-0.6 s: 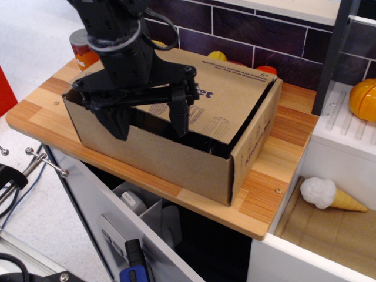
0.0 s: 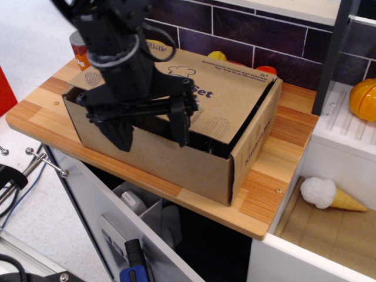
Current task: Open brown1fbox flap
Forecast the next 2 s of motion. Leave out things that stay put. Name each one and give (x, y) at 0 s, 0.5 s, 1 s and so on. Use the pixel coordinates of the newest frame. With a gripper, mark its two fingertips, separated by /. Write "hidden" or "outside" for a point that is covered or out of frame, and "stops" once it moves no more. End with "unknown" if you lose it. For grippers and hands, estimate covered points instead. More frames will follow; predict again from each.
brown cardboard box flap: (175, 85) (176, 84) (177, 77) (181, 62) (188, 38)
black robot gripper: (126, 151)/(183, 146) (131, 151)/(186, 148) (135, 134)/(191, 136) (137, 105)/(194, 109) (142, 61)/(197, 68)

